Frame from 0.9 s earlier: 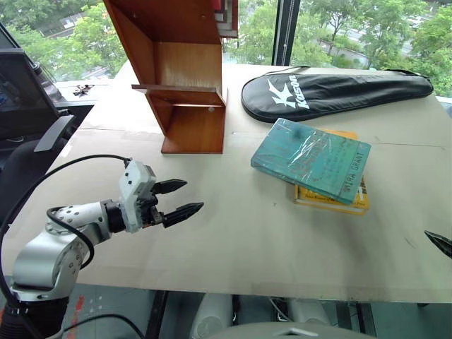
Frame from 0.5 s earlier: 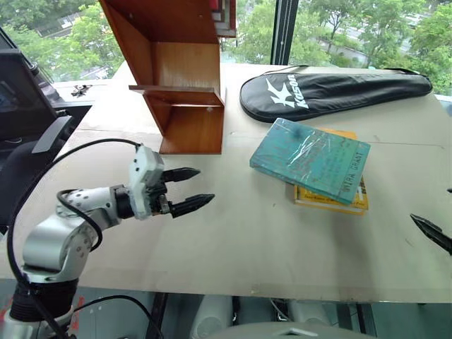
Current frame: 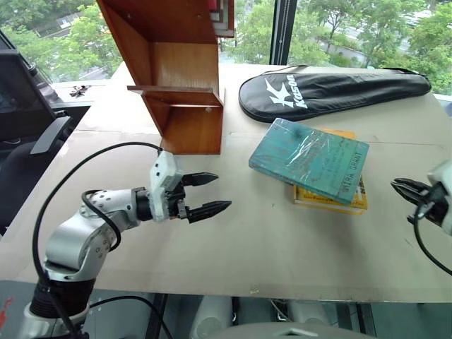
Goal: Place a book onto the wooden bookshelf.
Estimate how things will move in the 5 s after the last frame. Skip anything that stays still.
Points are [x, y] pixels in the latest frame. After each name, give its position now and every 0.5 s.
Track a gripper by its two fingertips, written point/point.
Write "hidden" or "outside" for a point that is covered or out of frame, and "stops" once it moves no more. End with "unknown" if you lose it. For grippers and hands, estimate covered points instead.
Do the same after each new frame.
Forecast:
teal plastic-wrapped book: [311, 160] [303, 157] [304, 157] [307, 159] [307, 155] [310, 137] [295, 60] [263, 29] [218, 32] [202, 52] [215, 57]
wooden bookshelf: [178, 64] [180, 62] [186, 63] [192, 63] [192, 65] [189, 62] [182, 63] [179, 62] [177, 61] [176, 61] [191, 65]
left gripper: [219, 177]/[232, 203] [222, 180]/[235, 206] [264, 177]/[263, 186] [286, 158]/[282, 174] [283, 155]/[282, 164] [283, 135]/[282, 142] [282, 51]/[280, 69] [256, 16]/[254, 39] [201, 16]/[200, 38] [191, 42]/[189, 64] [209, 47]/[208, 68]
right gripper: [394, 179]/[391, 184] [348, 177]/[347, 182] [381, 190]/[359, 221] [378, 194]/[350, 230] [371, 191]/[341, 226] [395, 172]/[363, 205] [405, 146]/[375, 178] [399, 127]/[372, 160] [387, 120]/[364, 153] [380, 117]/[357, 149] [381, 126]/[357, 160]

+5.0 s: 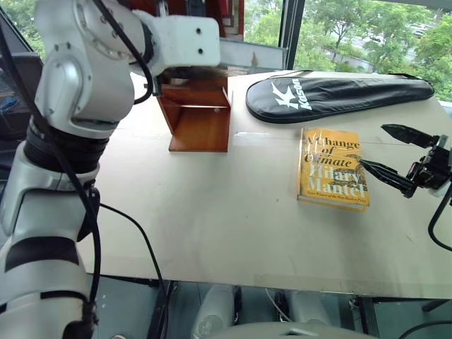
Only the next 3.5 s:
teal plastic-wrapped book: [215, 57] [205, 69] [196, 69] [187, 69] [174, 69] [165, 76] [172, 73] [177, 73]
wooden bookshelf: [191, 65] [184, 66] [180, 65] [175, 65] [168, 65] [166, 60] [176, 57] [179, 59]
left gripper: [209, 47]/[208, 68] [198, 57]/[196, 76] [196, 57]/[194, 77] [194, 58]/[192, 78] [189, 59]/[188, 79] [196, 61]/[205, 93] [205, 104]/[225, 135] [172, 177]/[192, 189]
right gripper: [381, 126]/[357, 160] [383, 126]/[361, 160] [383, 125]/[360, 158] [382, 123]/[359, 157] [380, 120]/[357, 155] [383, 103]/[357, 138] [390, 115]/[364, 148] [420, 161]/[395, 188]

